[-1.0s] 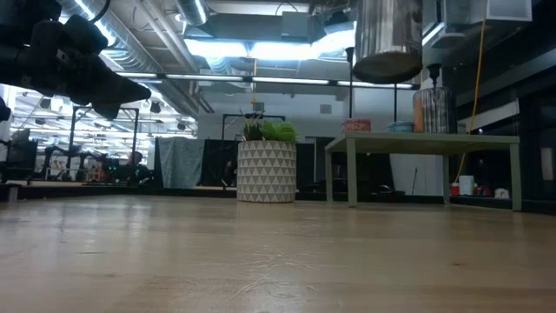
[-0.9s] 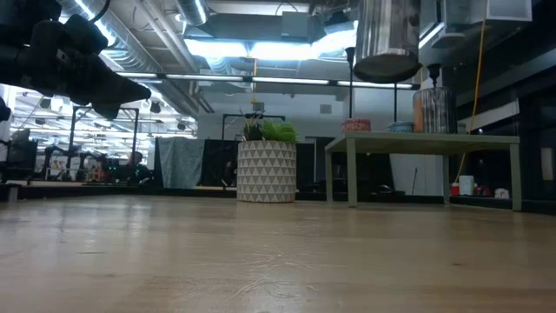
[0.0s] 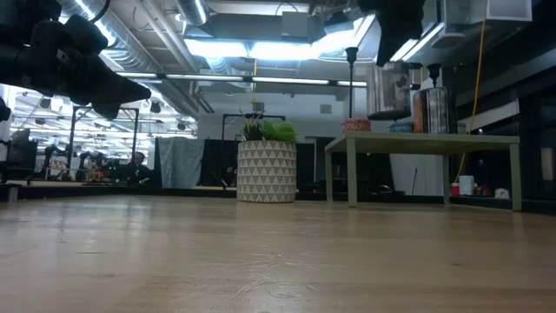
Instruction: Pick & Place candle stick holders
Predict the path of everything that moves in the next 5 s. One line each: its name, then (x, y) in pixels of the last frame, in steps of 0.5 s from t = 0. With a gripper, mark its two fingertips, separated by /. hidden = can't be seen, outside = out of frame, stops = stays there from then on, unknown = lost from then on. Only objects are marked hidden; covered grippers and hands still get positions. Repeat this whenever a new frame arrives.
silver tin can with white picture label: (388, 90) (385, 101) (385, 107) (386, 110) stops
robot's right gripper: (382, 62)/(382, 62) (379, 76)/(379, 76) (377, 78)/(377, 78) (378, 88)/(378, 88) (378, 89)/(379, 89) (369, 72)/(374, 74) (341, 38)/(348, 46) (327, 2)/(331, 19) outside (470, 31)/(429, 54) (461, 91)/(437, 102)

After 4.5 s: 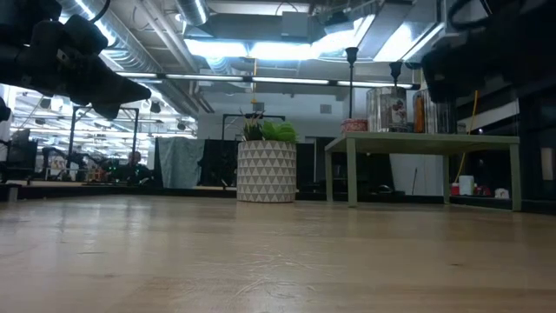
robot's right gripper: (470, 31)/(429, 54) (461, 91)/(437, 102) (458, 126)/(439, 129) (440, 121)/(432, 118) (462, 80)/(445, 82) (464, 74)/(445, 76) (459, 80)/(441, 82) stops

